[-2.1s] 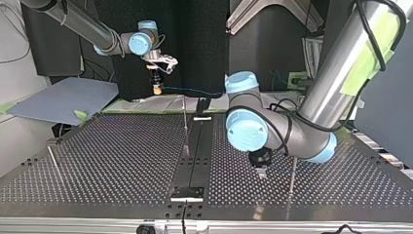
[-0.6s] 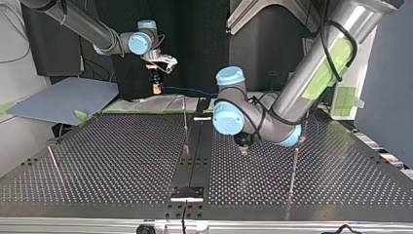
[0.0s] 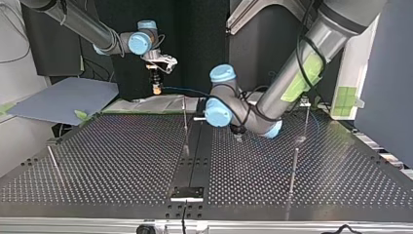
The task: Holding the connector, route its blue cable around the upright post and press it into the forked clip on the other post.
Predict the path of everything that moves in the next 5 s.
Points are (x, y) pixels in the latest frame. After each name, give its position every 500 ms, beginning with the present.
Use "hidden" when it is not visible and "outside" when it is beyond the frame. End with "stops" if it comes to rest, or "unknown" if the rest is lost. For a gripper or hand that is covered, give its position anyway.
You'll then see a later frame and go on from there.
blue cable with connector: (254, 129) (255, 128) (257, 125) (258, 123) (259, 122) stops
robot's left gripper: (242, 136) (239, 125) (242, 117) (242, 110) (237, 99) (230, 96) (223, 97) (218, 99) (216, 95) (209, 97) (206, 91)

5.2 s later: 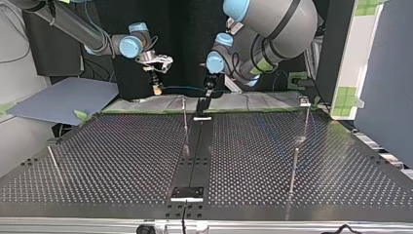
robot's left gripper: (208, 92) (207, 98) (205, 104) (207, 107) (206, 106) (206, 106) (206, 103) (201, 102) (199, 101) stops
robot's right gripper: (159, 90) (161, 90) (161, 90) (160, 89) (160, 89) (160, 89) (156, 89) (153, 89) (149, 94) stops

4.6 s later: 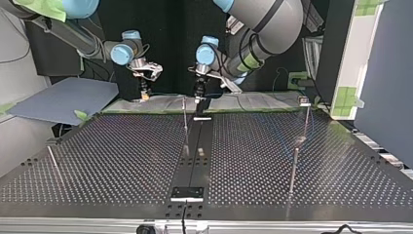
blue cable with connector: (258, 117) (257, 117) (257, 118) (257, 120) (256, 124) (255, 128) (253, 133) (252, 138) (252, 138) (253, 132) (256, 125)
robot's left gripper: (197, 102) (197, 100) (196, 104) (193, 109) (193, 113) (194, 115) (194, 118) (196, 120) (196, 119) (199, 117) (200, 118)
robot's right gripper: (147, 96) (146, 96) (146, 97) (144, 99) (143, 103) (142, 108) (141, 110) stops

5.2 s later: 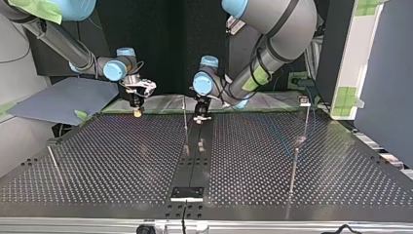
robot's left gripper: (200, 119) (201, 118) (207, 111) (206, 105) (204, 107) (199, 99) (193, 91) (203, 77) (193, 77) (194, 80) (196, 81)

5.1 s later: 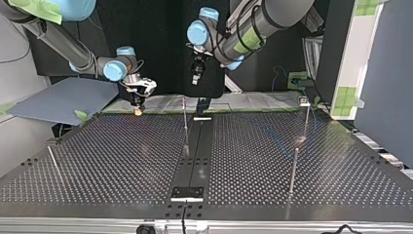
robot's left gripper: (196, 81) (199, 80) (200, 80) (201, 83) (201, 86) (205, 89) (203, 104) (197, 116) (200, 116) (203, 113) (205, 115)

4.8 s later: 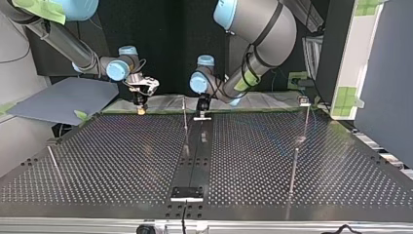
blue cable with connector: (257, 125) (257, 125) (257, 125) (256, 123) (256, 122) (256, 121) (257, 119) (258, 117) (259, 116) stops
robot's left gripper: (203, 114) (205, 114) (207, 110) (200, 104) (201, 92) (196, 87) (201, 75) (199, 77) (197, 81) (197, 83) (195, 90)
robot's right gripper: (143, 110) (144, 109) (146, 104) (148, 102) (148, 102) (151, 94) (150, 96) (149, 95) (151, 94) (153, 92) (155, 91)

